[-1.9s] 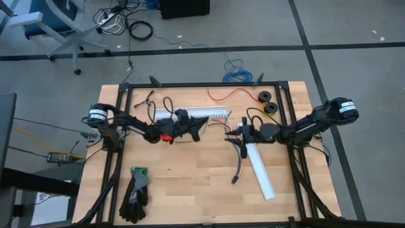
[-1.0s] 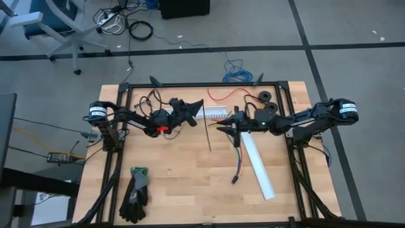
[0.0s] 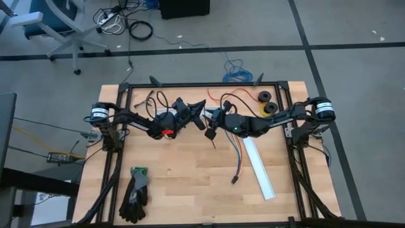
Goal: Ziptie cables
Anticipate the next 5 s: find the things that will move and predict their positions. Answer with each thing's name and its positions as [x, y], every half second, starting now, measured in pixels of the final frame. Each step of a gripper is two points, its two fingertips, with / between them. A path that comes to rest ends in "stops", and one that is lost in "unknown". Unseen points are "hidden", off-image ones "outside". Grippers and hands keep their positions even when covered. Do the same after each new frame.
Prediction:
black zip tie: [208, 125] [209, 125] [207, 123] [211, 120] [213, 119] [214, 117] [215, 116] [216, 118] [217, 125] [216, 131] [208, 140]
robot's left gripper: [205, 101]/[205, 101] [205, 101]/[206, 101] [206, 102]/[206, 102] [208, 105]/[211, 109] [209, 104]/[212, 108] [211, 103]/[214, 108] [211, 103]/[211, 104] [213, 106]/[213, 106] [213, 108]/[213, 108] [216, 117]/[216, 117] [207, 133]/[207, 133]
robot's right gripper: [203, 114]/[205, 110] [204, 111]/[206, 109] [206, 112]/[206, 112] [210, 112]/[210, 112] [215, 108]/[215, 108] [213, 110]/[213, 110] [213, 111]/[213, 111] [213, 114]/[213, 114] [216, 118]/[217, 116] [220, 118]/[221, 117] [216, 126]/[216, 125]

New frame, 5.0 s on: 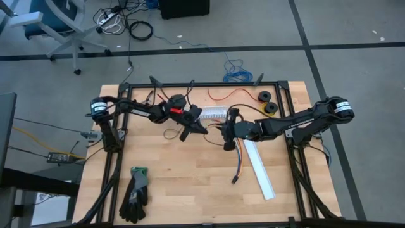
black zip tie: [208, 140] [196, 150] [190, 155] [190, 156] [190, 156] [193, 158] [200, 156] [206, 151] [211, 142] [209, 142] [201, 147]
robot's left gripper: [207, 133]/[207, 133] [204, 132]/[204, 132] [202, 134]/[202, 134] [203, 135]/[203, 135] [204, 135]/[204, 135] [205, 138]/[205, 138] [208, 132]/[208, 133] [211, 127]/[211, 131] [216, 124]/[216, 129] [217, 120]/[218, 126] [215, 126]/[216, 132]
robot's right gripper: [216, 126]/[216, 125] [207, 129]/[206, 128] [204, 131]/[204, 131] [204, 130]/[203, 130] [204, 130]/[203, 129] [203, 130]/[203, 130] [204, 128]/[204, 128] [209, 127]/[209, 127] [223, 128]/[223, 128] [229, 136]/[229, 136] [229, 142]/[229, 142]

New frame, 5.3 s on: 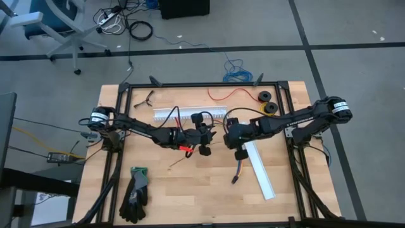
black zip tie: [197, 151] [206, 156] [211, 158] [213, 151] [215, 142] [210, 140] [205, 140] stops
robot's left gripper: [215, 126]/[216, 131] [220, 130]/[221, 135] [223, 131]/[223, 136] [223, 131]/[224, 135] [223, 128]/[225, 132] [216, 124]/[218, 128] [221, 130]/[222, 134] [218, 129]/[219, 133] [218, 132]/[218, 132] stops
robot's right gripper: [225, 141]/[225, 141] [225, 135]/[225, 135] [228, 136]/[228, 136] [227, 134]/[227, 134] [228, 129]/[228, 129] [228, 131]/[228, 131] [224, 133]/[224, 133] [223, 134]/[223, 134] [222, 135]/[222, 135] [224, 135]/[224, 134] [231, 133]/[230, 128]

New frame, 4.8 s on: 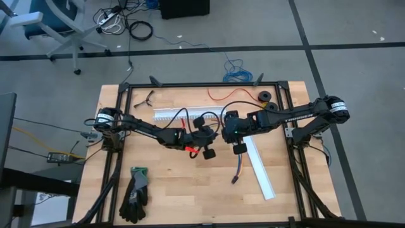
black zip tie: [203, 141] [201, 139] [193, 129] [200, 120] [202, 119] [203, 118] [204, 117] [205, 115] [206, 116] [206, 120] [208, 122]
robot's left gripper: [217, 134]/[217, 134] [219, 134]/[219, 134] [207, 120]/[207, 120] [212, 110]/[212, 110] [214, 109]/[214, 109] [213, 107]/[213, 107] [216, 107]/[216, 107] [216, 104]/[216, 104] [218, 105]/[218, 106] [223, 111]/[223, 112] [227, 115]/[227, 116]
robot's right gripper: [225, 137]/[224, 132] [239, 129]/[239, 125] [229, 140]/[229, 137] [212, 133]/[213, 130] [200, 131]/[201, 128] [203, 133]/[203, 130] [204, 133]/[203, 130] [200, 129]/[199, 126] [199, 129]/[199, 129] [200, 135]/[200, 135] [207, 134]/[207, 134]

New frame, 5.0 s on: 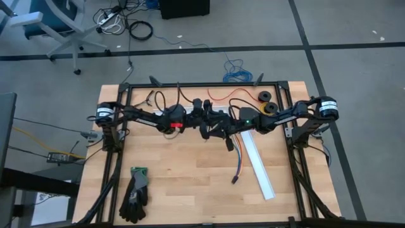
robot's left gripper: [227, 115]/[227, 116] [219, 114]/[219, 114] [219, 113]/[219, 114] [217, 112]/[217, 113] [214, 111]/[214, 111] [214, 111]/[215, 114] [214, 110]/[215, 114] [212, 108]/[213, 112] [214, 109]/[215, 113] [211, 111]/[212, 116] [215, 112]/[215, 117]

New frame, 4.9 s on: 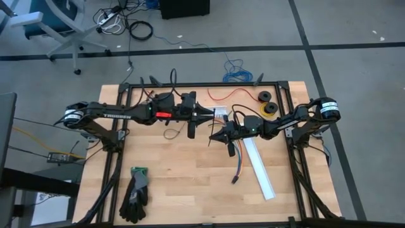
black zip tie: [213, 127] [213, 127] [213, 127] [213, 127] [211, 131] [209, 150] [216, 153] [216, 150] [218, 149] [221, 147] [222, 147]
robot's left gripper: [214, 113]/[214, 117] [215, 110]/[215, 114] [215, 108]/[215, 113] [215, 110]/[215, 110] [214, 114]/[214, 114] [208, 126]/[208, 126] [214, 126]/[214, 126] [216, 123]/[216, 123] [216, 121]/[216, 121] [220, 120]/[220, 120] [222, 120]/[222, 120]
robot's right gripper: [209, 138]/[209, 138] [209, 138]/[209, 138] [210, 138]/[210, 138] [210, 139]/[210, 139] [212, 143]/[212, 142] [224, 146]/[224, 144] [227, 148]/[227, 148] [220, 151]/[219, 149] [220, 158]/[219, 157] [223, 163]/[221, 161] [225, 165]/[223, 164]

